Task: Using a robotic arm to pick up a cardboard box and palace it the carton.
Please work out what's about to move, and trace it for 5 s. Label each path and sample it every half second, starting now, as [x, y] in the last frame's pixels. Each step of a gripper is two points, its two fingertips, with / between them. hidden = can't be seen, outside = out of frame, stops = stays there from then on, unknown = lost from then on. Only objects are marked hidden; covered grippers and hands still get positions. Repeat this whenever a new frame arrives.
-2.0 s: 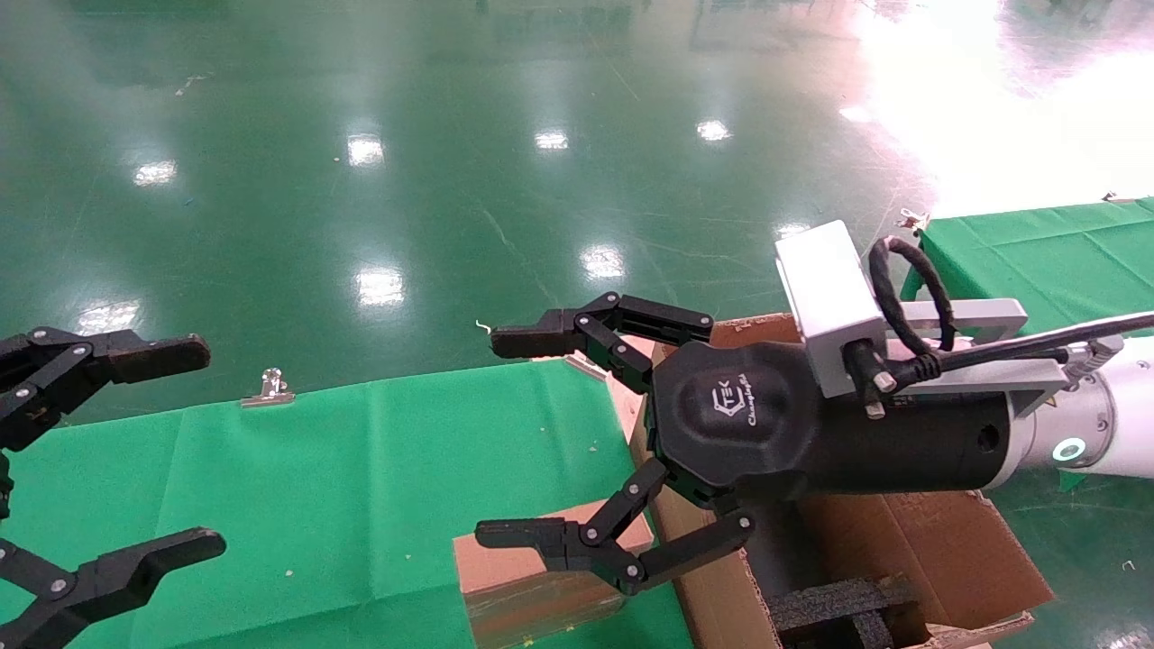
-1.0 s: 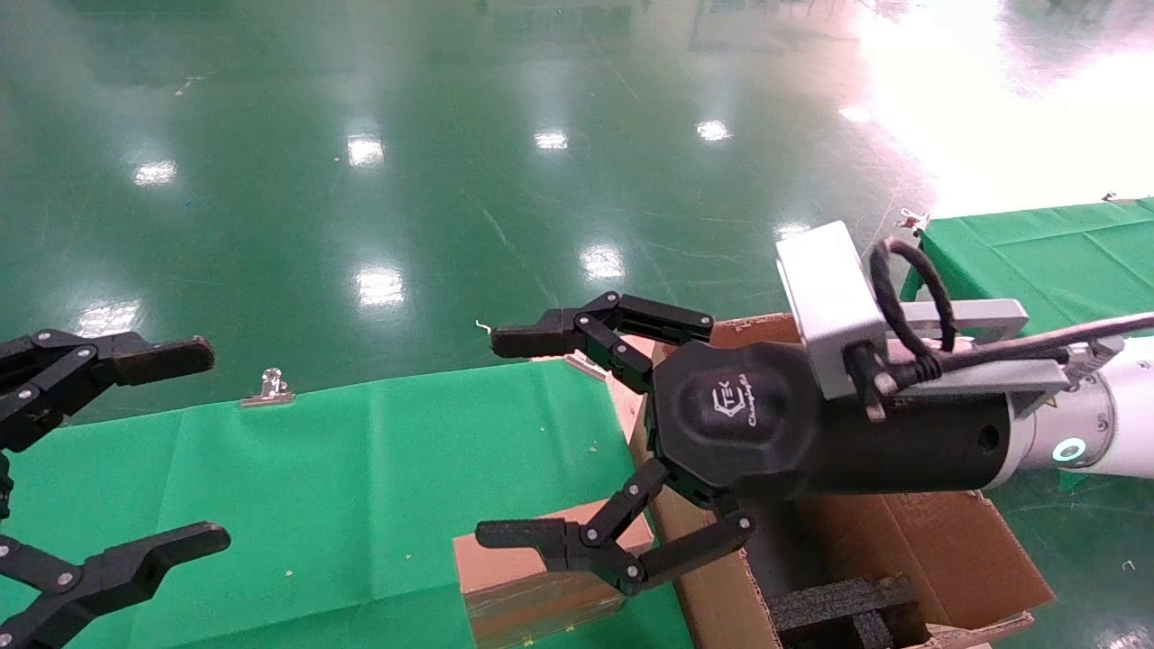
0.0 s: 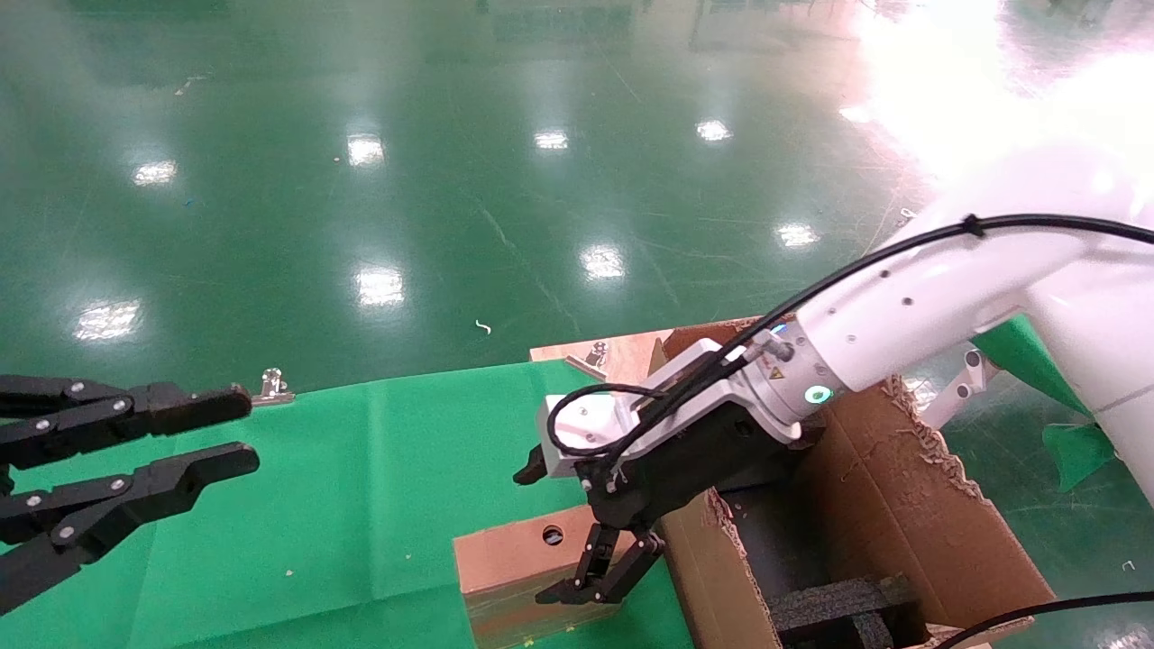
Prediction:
small brown cardboard box: [550, 579] [550, 579] [550, 579] [550, 579] [554, 586] [555, 565] [553, 436] [615, 346] [797, 363] [857, 396] [888, 433]
robot's left gripper: [102, 504]/[97, 433] [107, 475]/[106, 457] [107, 470]/[106, 461] [106, 479]/[104, 452] [95, 520]/[89, 421] [69, 563]/[62, 398] [56, 578]/[50, 391] stops
robot's right gripper: [539, 590]/[522, 494] [571, 596]/[539, 510] [585, 605]/[544, 525] [586, 603]/[546, 529] [575, 597]/[547, 544] [563, 575]/[548, 545] [557, 419]/[546, 390] [629, 323]/[618, 292] [804, 334]/[797, 304] [890, 378]/[892, 353] [896, 409]/[908, 393]

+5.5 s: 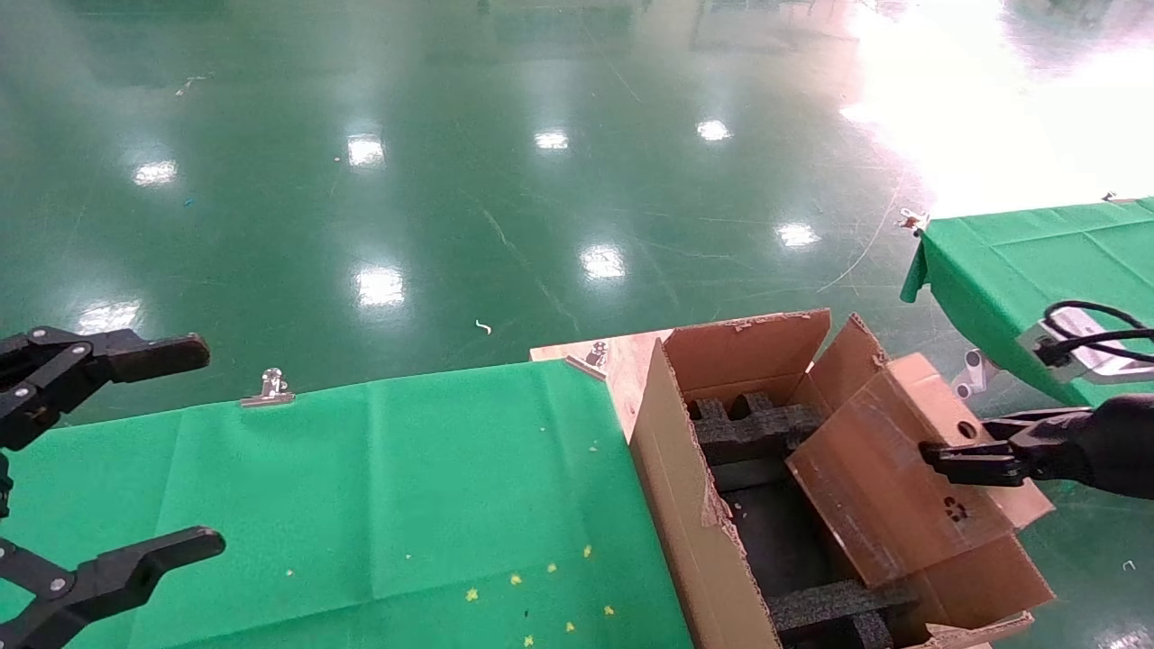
small brown cardboard box: [918, 471] [921, 471] [925, 472] [925, 471] [918, 449] [921, 447] [900, 471] [886, 487] [875, 497] [870, 504] [865, 511]
robot's right gripper: [928, 442]/[945, 431] [939, 443]/[958, 434] [939, 447]/[959, 439] [931, 444]/[951, 438] [930, 412]/[949, 406] [929, 414]/[947, 408] [906, 441]/[923, 434] [889, 465]/[905, 459] [875, 485]/[891, 478] [865, 505]/[880, 498] [857, 514]/[870, 508]

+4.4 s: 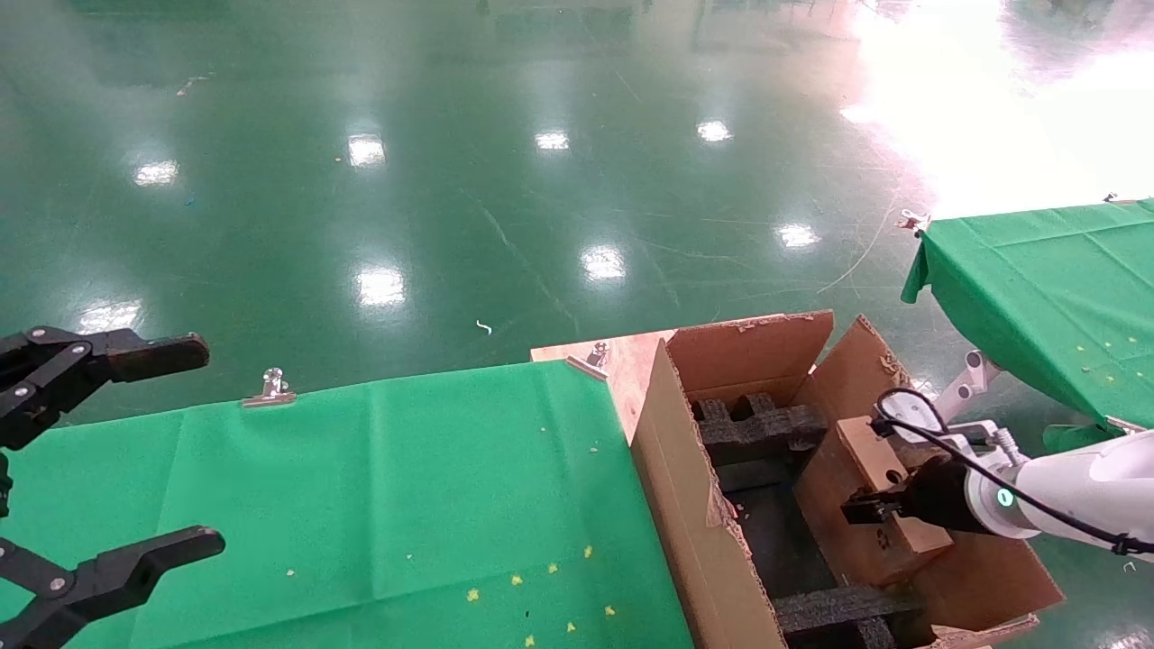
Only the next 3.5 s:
small brown cardboard box: [871, 503] [866, 509] [862, 511] [842, 513] [829, 516] stops
robot's right gripper: [867, 501]/[882, 494] [858, 514]/[872, 507] [855, 515]/[871, 507] [849, 511]/[880, 495] [836, 457]/[884, 433] [764, 327]/[820, 298] [718, 292]/[774, 262] [676, 332]/[727, 299]

